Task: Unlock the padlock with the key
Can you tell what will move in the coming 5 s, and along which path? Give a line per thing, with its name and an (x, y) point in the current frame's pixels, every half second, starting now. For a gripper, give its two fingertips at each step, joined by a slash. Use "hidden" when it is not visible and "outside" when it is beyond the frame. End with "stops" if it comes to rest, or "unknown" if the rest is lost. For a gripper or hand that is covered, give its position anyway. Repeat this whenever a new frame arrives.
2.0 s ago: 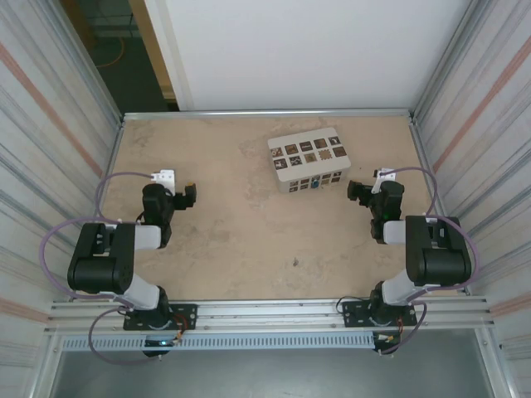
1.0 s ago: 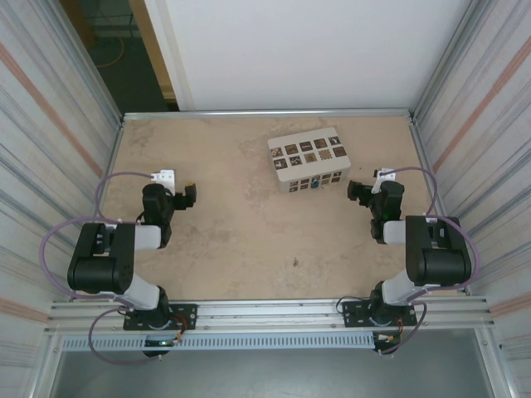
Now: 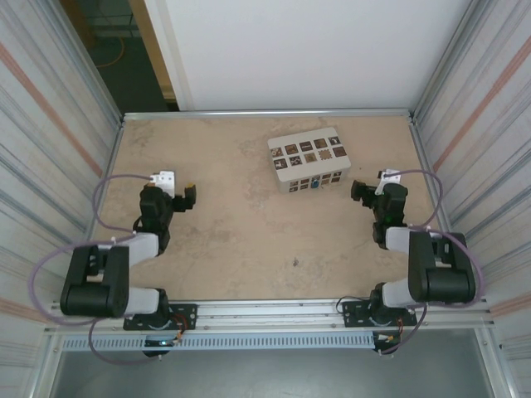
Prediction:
white patterned box: (309, 159) (309, 159) (309, 159) (309, 159) (306, 162) (295, 171) (281, 181) (280, 185) stops
small blue padlock: (314, 183) (314, 183) (314, 183) (314, 183) (311, 186) (294, 196) (275, 207) (273, 211) stops
robot's left gripper: (161, 183)/(190, 185) (166, 169)/(194, 163) (231, 174)/(255, 168) (270, 170)/(291, 162) (276, 170)/(297, 162) (258, 175)/(279, 167) (244, 177)/(265, 169) (237, 174)/(257, 165) (222, 193)/(243, 186) (222, 229)/(243, 223) (221, 232)/(241, 225)
robot's right gripper: (360, 181)/(388, 185) (361, 159)/(387, 166) (345, 155)/(363, 166) (337, 149)/(353, 160) (330, 152)/(347, 161) (311, 172)/(328, 179) (290, 198)/(310, 202) (298, 204)/(322, 208) (309, 218)/(335, 222) (300, 252)/(323, 251) (290, 259)/(307, 257)

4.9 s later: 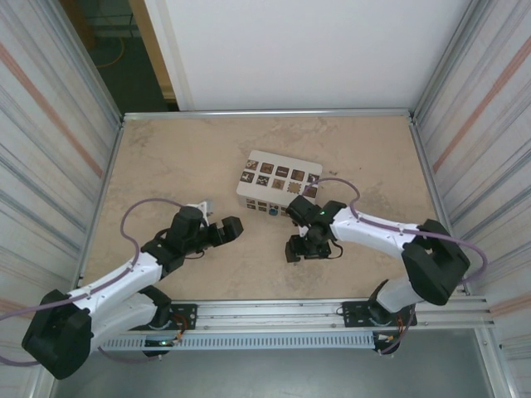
small silver key: (295, 262) (295, 262) (295, 262) hidden hidden hidden hidden hidden hidden (262, 199) (260, 203)
robot's left gripper: (221, 233)/(242, 226) (220, 233)/(241, 226) (220, 234)/(241, 226) (220, 234)/(241, 227) (220, 234)/(241, 227) (219, 235)/(240, 228) (220, 226)/(238, 218) (232, 221)/(238, 202) (254, 223)/(251, 199) (259, 218)/(254, 195) (262, 212)/(257, 193)
robot's right gripper: (292, 259)/(309, 257) (291, 262)/(303, 260) (295, 261)/(304, 259) (299, 262)/(304, 261) (300, 263)/(303, 263) (302, 263)/(303, 263) (297, 245)/(298, 245) (288, 218)/(288, 218) (278, 200)/(278, 200) (265, 199)/(265, 199) (258, 206)/(258, 206)

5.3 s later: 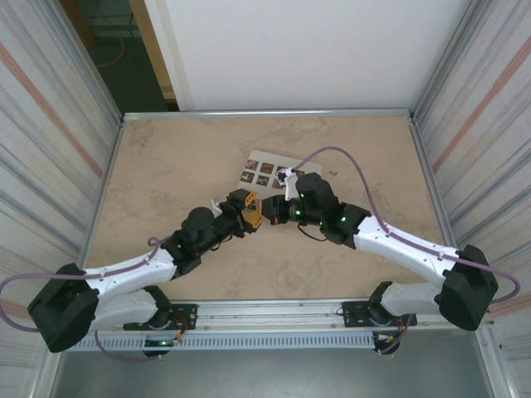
small silver key: (258, 205) (259, 204) (261, 203) (260, 201) (258, 197) (256, 192) (255, 192) (254, 192) (259, 191) (275, 188) (286, 186)
robot's left gripper: (262, 210)/(257, 194) (261, 206)/(258, 198) (260, 203)/(259, 201) (255, 199)/(255, 199) (251, 180)/(251, 180) (259, 181)/(259, 181) (258, 179)/(259, 179) (257, 179)/(258, 179) (256, 184)/(256, 184) (232, 184)/(244, 186) (221, 215)/(244, 217)
robot's right gripper: (259, 205)/(259, 205) (260, 203)/(261, 203) (262, 201)/(262, 201) (269, 195)/(274, 195) (270, 187)/(276, 185) (258, 194)/(262, 191) (256, 194)/(259, 192) (256, 193)/(256, 193) (260, 195)/(260, 195) (276, 198)/(276, 198) (289, 188)/(289, 188)

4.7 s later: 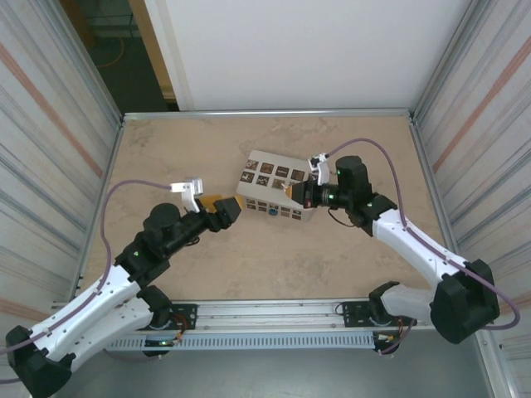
white patterned box: (280, 185) (280, 185) (280, 185) (275, 185) (267, 186) stops
small blue padlock: (273, 211) (273, 211) (273, 211) (269, 211) (259, 211) (258, 211) (257, 211) hidden hidden hidden hidden
small silver key: (285, 187) (287, 184) (287, 183) (281, 185) (272, 187) stops
robot's left gripper: (222, 197)/(241, 199) (222, 218)/(246, 222) (223, 222)/(248, 225) (221, 224)/(246, 227) (219, 227)/(243, 229) (221, 231)/(241, 233) (239, 221)/(256, 223) (247, 214)/(261, 216) (252, 212)/(262, 213) stops
robot's right gripper: (287, 191)/(287, 191) (291, 186)/(292, 186) (286, 182)/(287, 182) (282, 186)/(283, 186) (271, 188)/(272, 189) stops

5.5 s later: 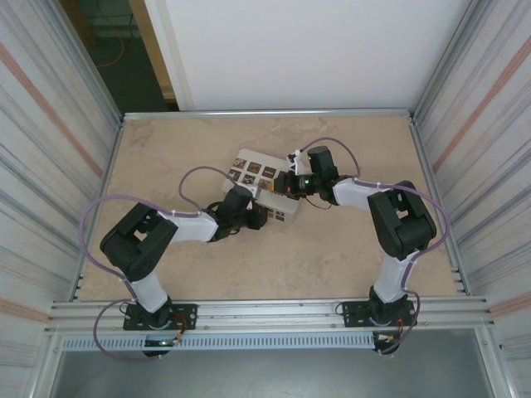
white patterned box: (265, 186) (265, 186) (266, 189) (266, 194) stops
small silver key: (269, 187) (275, 186) (289, 204) (285, 233) (280, 229) (277, 227) (275, 224) (273, 223) stops
robot's left gripper: (257, 213)/(265, 214) (259, 213)/(264, 214) (260, 215)/(265, 214) (261, 219)/(267, 217) stops
robot's right gripper: (269, 188)/(270, 188) (273, 189)/(274, 189) (291, 206)/(292, 206) (288, 234)/(288, 234) (282, 233)/(282, 233) (278, 230)/(278, 230) (275, 227)/(276, 227) stops

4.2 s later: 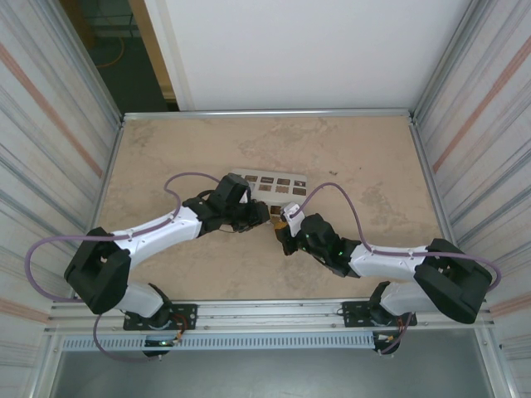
small silver key: (273, 222) (272, 221) (271, 221) (269, 215) (269, 214) (269, 212) (271, 211) (271, 209) (272, 213) (275, 219) (276, 224)
robot's left gripper: (265, 220)/(270, 218) (265, 220)/(270, 218) (265, 220)/(270, 217) (264, 216)/(268, 213) (264, 214)/(269, 211) (264, 214)/(269, 212) (266, 214)/(271, 211) (267, 212)/(272, 209) (267, 212)/(271, 210) (270, 224)/(275, 221) (271, 227)/(280, 222)
robot's right gripper: (275, 226)/(276, 226) (274, 224)/(275, 224) (273, 222)/(274, 222) (272, 218)/(272, 217) (272, 216)/(273, 216) (270, 215)/(271, 215) (271, 215)/(272, 215) (270, 212)/(270, 211) (270, 212)/(270, 212) (274, 225)/(275, 225) (277, 226)/(277, 226)

